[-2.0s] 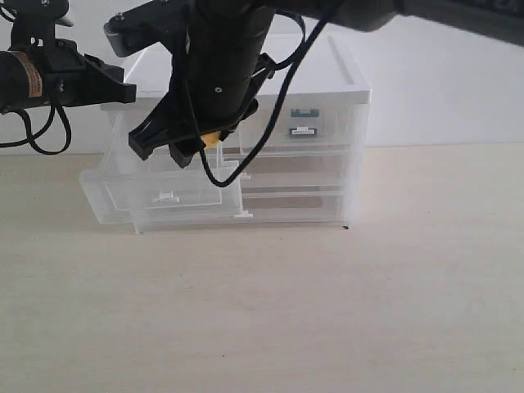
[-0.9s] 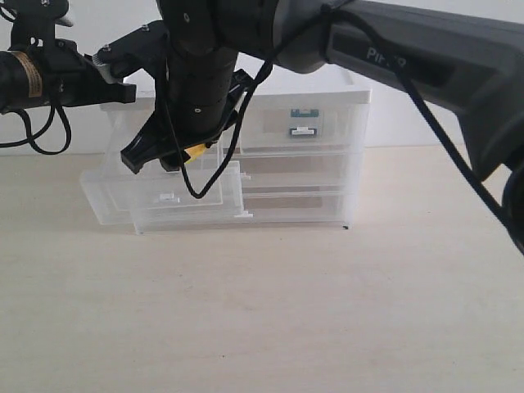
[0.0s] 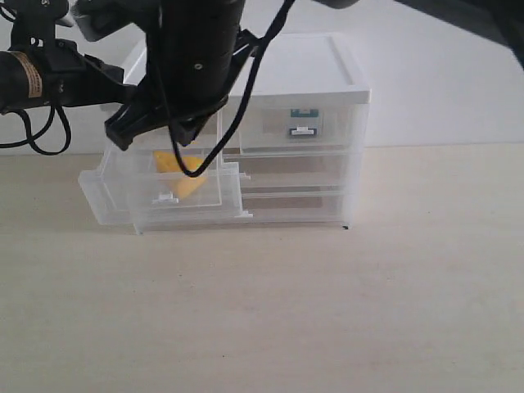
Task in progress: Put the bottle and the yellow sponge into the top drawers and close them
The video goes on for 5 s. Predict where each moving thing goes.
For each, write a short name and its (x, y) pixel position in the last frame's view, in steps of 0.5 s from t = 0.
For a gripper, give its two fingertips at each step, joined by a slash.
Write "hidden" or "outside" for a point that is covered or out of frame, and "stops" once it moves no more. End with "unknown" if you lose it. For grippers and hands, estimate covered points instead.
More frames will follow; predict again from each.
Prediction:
yellow sponge: (180, 172) (183, 170) (186, 167) (184, 165) (182, 166) (182, 166) (182, 167) (179, 159) (175, 151) (182, 143) (189, 133)
small clear plastic drawer: (164, 184) (164, 180) (166, 172) (166, 169) (163, 174) (163, 174) (163, 174) (158, 162) (157, 157) (164, 150) (172, 140)
robot's left gripper: (118, 75)/(121, 76) (118, 75)/(121, 76) (118, 75)/(121, 76) (119, 74)/(122, 75) (118, 74)/(121, 75) (118, 74)/(121, 75) (118, 74)/(121, 75) (97, 58)/(99, 58) (92, 60)/(95, 60) stops
robot's right gripper: (179, 138)/(181, 137) (165, 204)/(165, 204) (184, 187)/(184, 187) (170, 176)/(170, 176) (158, 128)/(158, 128) (178, 168)/(178, 168) (148, 198)/(148, 198) (123, 165)/(123, 165) (179, 187)/(179, 187) (204, 162)/(205, 162) (158, 152)/(158, 152)

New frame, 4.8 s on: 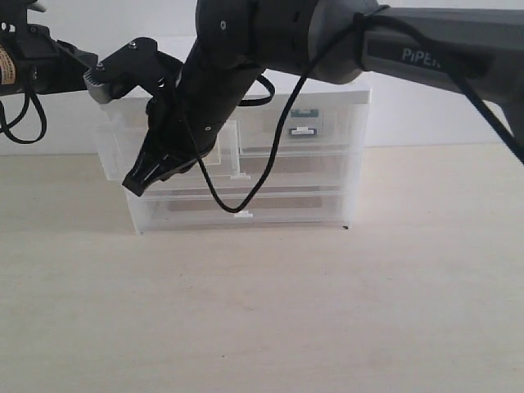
yellow sponge: (187, 138) (192, 126) stops
small clear plastic drawer: (169, 145) (177, 132) stops
robot's left gripper: (92, 60)/(95, 60) (92, 60)/(95, 60) (90, 60)/(93, 60) outside outside outside outside stops
robot's right gripper: (161, 171)/(161, 171) (166, 131)/(166, 131) (180, 131)/(180, 131) (271, 140)/(271, 140) (453, 133)/(453, 133) outside outside outside outside outside outside

